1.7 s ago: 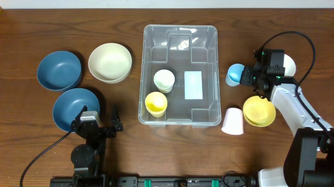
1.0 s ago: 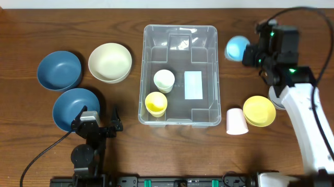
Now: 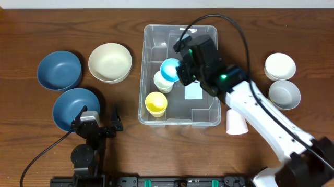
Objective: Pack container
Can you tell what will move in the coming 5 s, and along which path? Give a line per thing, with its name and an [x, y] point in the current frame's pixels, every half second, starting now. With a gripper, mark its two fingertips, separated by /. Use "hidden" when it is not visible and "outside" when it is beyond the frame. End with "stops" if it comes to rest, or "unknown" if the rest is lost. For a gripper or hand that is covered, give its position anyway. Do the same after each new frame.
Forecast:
light blue cup: [171, 70] [166, 75] [163, 79] stops
robot's right gripper: [179, 64]/[179, 64] [174, 69]/[174, 69] [168, 73]/[181, 64] [192, 67]/[219, 53] [234, 98]/[268, 89] [259, 134]/[292, 132] [259, 134]/[291, 133] [277, 149]/[309, 150] [286, 141]/[320, 138] [247, 117]/[277, 116] [249, 123]/[275, 127]

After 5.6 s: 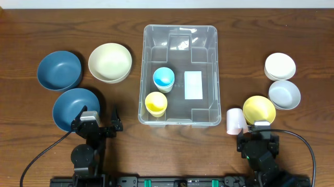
pink cup: [236, 122] [236, 122] [236, 122] [235, 118] [229, 111] [224, 109] [223, 107] [224, 106] [226, 105] [229, 104] [229, 104]
robot's right gripper: [243, 130]/[266, 130] [240, 132]/[257, 130] [237, 132]/[255, 129] [241, 122]/[256, 119] [240, 117]/[256, 114] [231, 114]/[259, 110] [225, 119]/[249, 108] [229, 114]/[250, 103] [230, 112]/[251, 102] [227, 110]/[247, 100] [223, 112]/[245, 101]

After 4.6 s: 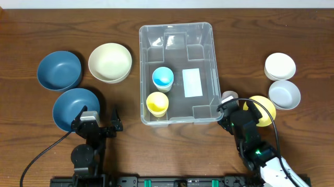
pink cup: [229, 104] [229, 104] [231, 105] [233, 103] [235, 101] [233, 100] [233, 100] [233, 100] [234, 100] [235, 98] [238, 82]
robot's right gripper: [225, 110]/[246, 100] [223, 114]/[245, 102] [228, 110]/[252, 100] [236, 109]/[259, 104] [243, 107]/[250, 106] [238, 105]/[252, 102] [232, 110]/[249, 105] [233, 107]/[250, 101] [240, 104]/[250, 101] [245, 100]/[245, 100] [249, 87]/[249, 87]

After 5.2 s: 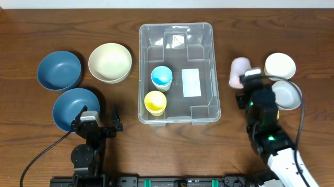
pink cup: [240, 73] [237, 55] [213, 52] [182, 66] [172, 68] [167, 66] [164, 68] [164, 72] [166, 74] [163, 75] [162, 77]
robot's right gripper: [252, 77]/[252, 77] [252, 57]/[252, 57] [224, 51]/[224, 51] [192, 65]/[192, 65] [178, 69]/[178, 69] [181, 59]/[181, 59] [174, 66]/[174, 66] [176, 68]/[176, 68] [177, 70]/[177, 70] [171, 71]/[181, 65] [161, 68]/[184, 56]

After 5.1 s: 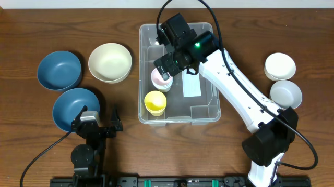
small white bowl: [280, 66] [280, 66] [280, 66] [280, 66] [280, 66] [280, 68] [280, 69] [281, 71] [281, 72] [269, 59] [240, 41]
small grey bowl: [286, 95] [286, 95] [286, 95] [286, 95] [286, 95] [286, 95] [287, 97] [289, 100] [291, 102] hidden [291, 103]
robot's right gripper: [162, 69]/[185, 56] [202, 55]/[229, 50] [263, 47]/[294, 53] [265, 62]/[292, 65] [257, 72]/[282, 70] [260, 73]/[274, 71] [262, 73]/[274, 72] [268, 74]/[271, 74] [266, 73]/[267, 73] [251, 60]/[251, 60] [219, 53]/[219, 53]

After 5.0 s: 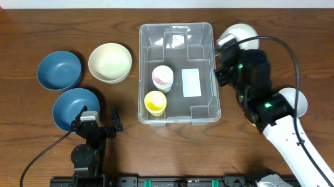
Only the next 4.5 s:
small white bowl: [240, 41] [202, 66] hidden hidden hidden [188, 97] stops
robot's right gripper: [219, 53]/[219, 53] [186, 80]/[186, 80] [177, 96]/[177, 96] [175, 103]/[182, 98] [180, 94]/[191, 87] [266, 85]/[279, 88] [272, 92]/[284, 97] [252, 99]/[262, 102] [244, 107]/[256, 111] [250, 109]/[251, 110]

